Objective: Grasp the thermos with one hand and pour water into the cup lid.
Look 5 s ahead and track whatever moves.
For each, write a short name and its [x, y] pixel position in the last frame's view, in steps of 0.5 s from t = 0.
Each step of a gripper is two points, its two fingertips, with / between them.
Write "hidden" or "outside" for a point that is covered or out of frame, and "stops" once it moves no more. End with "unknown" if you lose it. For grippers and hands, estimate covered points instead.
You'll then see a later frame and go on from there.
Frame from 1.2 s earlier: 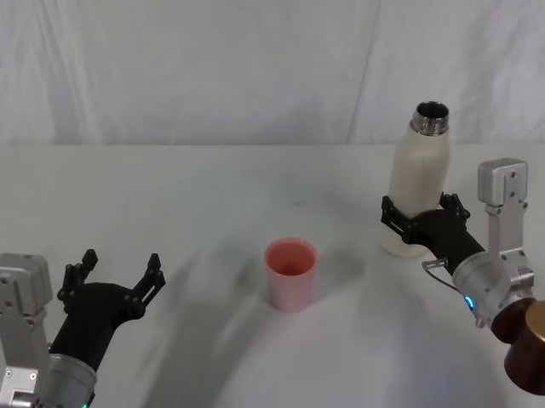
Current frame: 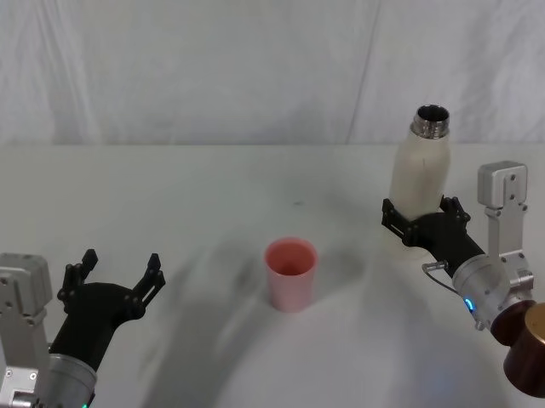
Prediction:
robot's right gripper: [385, 198]/[431, 190] [385, 198]/[431, 190] [384, 198]/[432, 190] [384, 198]/[432, 190] [384, 198]/[432, 190] [392, 202]/[440, 193] [395, 207]/[444, 198] [398, 213]/[447, 204] [406, 216]/[456, 207] [413, 222]/[466, 213] [405, 224]/[459, 213]

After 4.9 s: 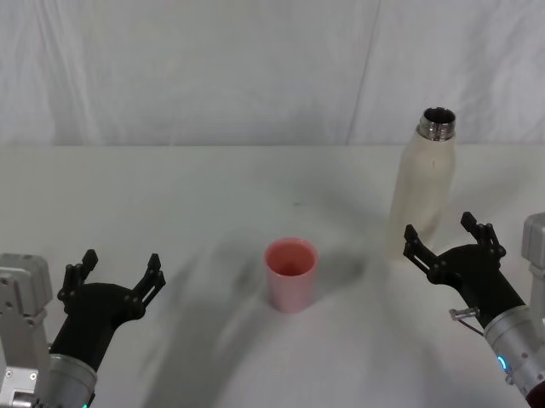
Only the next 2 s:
robot's right gripper: [408, 224]/[462, 214] [390, 231]/[443, 218] [377, 237]/[430, 222] stops

